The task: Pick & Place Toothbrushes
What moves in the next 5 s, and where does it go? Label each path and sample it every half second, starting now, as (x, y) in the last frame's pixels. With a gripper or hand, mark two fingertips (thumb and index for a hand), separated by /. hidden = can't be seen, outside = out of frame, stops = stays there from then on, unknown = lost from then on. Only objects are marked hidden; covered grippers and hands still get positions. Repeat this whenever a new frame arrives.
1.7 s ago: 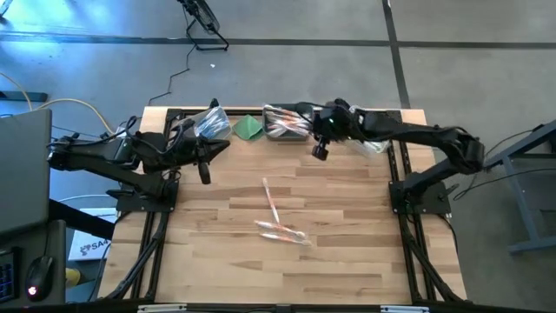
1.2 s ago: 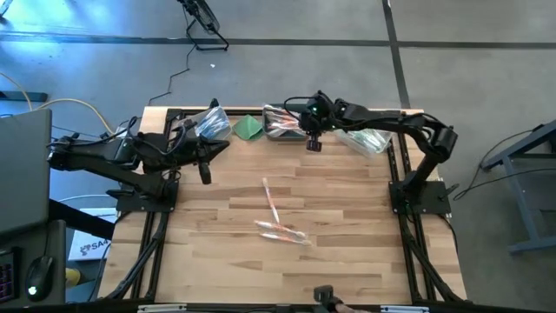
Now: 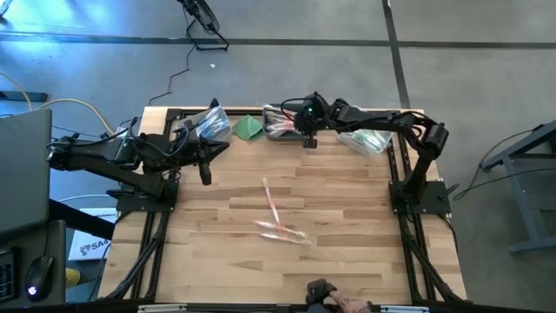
wrapped orange and white toothbrush: (271, 201) (271, 201) (271, 201) (271, 201) (272, 201) (275, 199) (278, 198) hidden (285, 188) stops
robot's right gripper: (298, 127)/(298, 121) (293, 122)/(294, 116) (278, 146)/(278, 142) (274, 166)/(274, 162) (270, 196)/(270, 196) (272, 216)/(272, 216) (280, 209)/(280, 208) (289, 195)/(289, 195) (291, 187)/(291, 187) (279, 184)/(281, 178) (279, 187)/(282, 179)

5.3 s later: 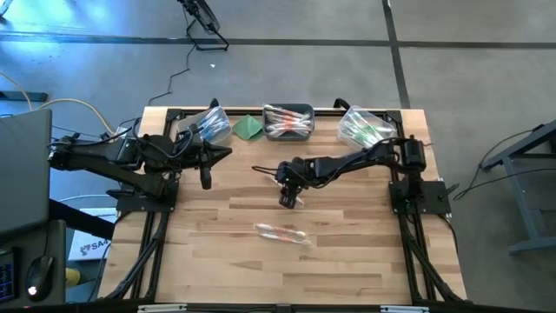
wrapped orange and white toothbrush: (285, 188) (286, 189) (287, 189) (290, 178) (297, 157) (298, 138) (293, 128) (286, 122) stops
operator's right hand: outside outside outside outside outside outside outside (336, 282)/(312, 288) (331, 271)/(310, 280) (332, 266)/(312, 274) (334, 263)/(314, 268)
robot's left gripper: (232, 150)/(232, 150) (232, 150)/(232, 150) (232, 150)/(232, 150) (232, 150)/(232, 150) (232, 150)/(232, 150) (232, 149)/(232, 149) (231, 144)/(231, 144) (229, 139)/(229, 139) stops
robot's right gripper: (281, 191)/(284, 183) (281, 191)/(285, 183) (283, 188)/(283, 187) (283, 179)/(283, 179) (292, 152)/(292, 152) (296, 148)/(296, 148) (291, 131)/(291, 131) (283, 122)/(283, 122) (284, 118)/(284, 118) (284, 117)/(284, 116) (288, 111)/(287, 104)

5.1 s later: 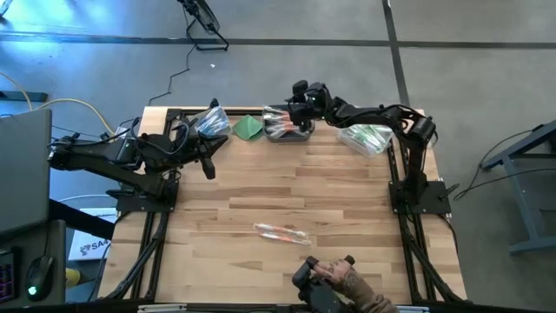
operator's right hand: (334, 263)/(314, 267) (334, 271)/(314, 277) (340, 286)/(319, 289) (341, 305)/(320, 307) outside outside outside outside outside outside outside
robot's left gripper: (227, 137)/(228, 137) (227, 137)/(227, 137) (227, 137)/(227, 137) (228, 139)/(228, 139) (230, 143)/(230, 143) (231, 148)/(231, 148) (231, 152)/(231, 152) (230, 153)/(230, 153) (230, 154)/(230, 154) (233, 157)/(233, 157) (234, 158)/(234, 158)
robot's right gripper: (287, 108)/(286, 101) (283, 108)/(283, 103) (286, 110)/(286, 106) (286, 124)/(286, 119) (290, 145)/(289, 141) (285, 175)/(284, 171) (284, 203)/(284, 198) (284, 222)/(283, 218) (281, 235)/(281, 230) (282, 236)/(281, 232) (280, 222)/(279, 218)

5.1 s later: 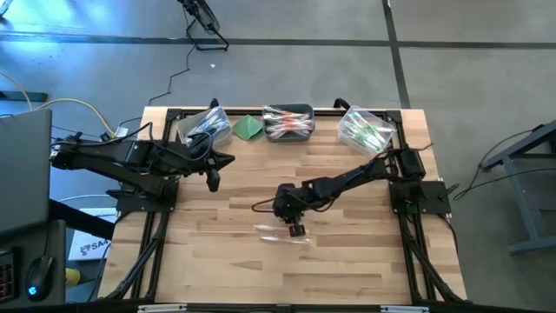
wrapped orange and white toothbrush: (281, 230) (281, 230) (281, 230) (281, 230) (281, 223) (280, 205) (277, 201) (276, 204) stops
robot's right gripper: (280, 221)/(279, 217) (282, 225)/(281, 222) (281, 233)/(281, 233) (282, 235)/(282, 235) (282, 229)/(282, 229) (278, 206)/(278, 206) (278, 204)/(277, 204) (277, 194)/(277, 194) (275, 193)/(275, 193) (274, 202)/(274, 195) (277, 210)/(277, 201)

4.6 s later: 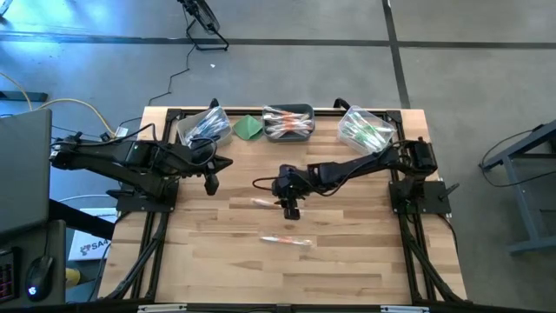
wrapped orange and white toothbrush: (276, 204) (277, 206) (277, 204) (280, 191) (284, 161) (284, 132) (283, 117) (283, 112) (284, 111) stops
robot's left gripper: (232, 161)/(232, 161) (233, 161)/(233, 161) (233, 161)/(233, 161) (234, 159)/(234, 159) (233, 158)/(234, 158) (235, 157)/(235, 157) (234, 151)/(234, 151) stops
robot's right gripper: (275, 203)/(274, 194) (277, 210)/(276, 201) (276, 207)/(276, 201) (278, 198)/(278, 197) (279, 164)/(279, 163) (284, 136)/(284, 135) (285, 112)/(285, 111) (278, 105)/(278, 105) (284, 109)/(284, 108) stops

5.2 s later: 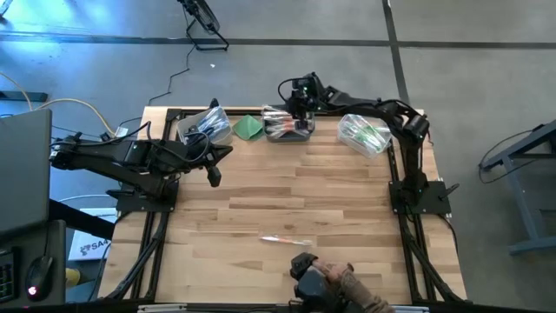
wrapped orange and white toothbrush: (287, 241) (287, 241) (287, 241) (287, 241) (287, 241) (287, 241) (287, 241) (287, 243) (288, 236) (288, 223) (289, 210)
operator's right hand: (337, 264)/(314, 263) (327, 291)/(304, 288) outside outside outside outside outside outside outside outside outside
robot's left gripper: (232, 148)/(232, 148) (232, 148)/(232, 148) (233, 150)/(233, 150) (234, 154)/(234, 154) (235, 160)/(235, 160) stops
robot's right gripper: (286, 110)/(286, 102) (276, 113)/(276, 106) (264, 135)/(265, 131) (261, 158)/(261, 155) (265, 189)/(265, 188) (279, 223)/(279, 222) (286, 236)/(284, 230) (296, 245)/(293, 236) (296, 248)/(294, 240) (294, 241)/(294, 241) (292, 223)/(292, 223)

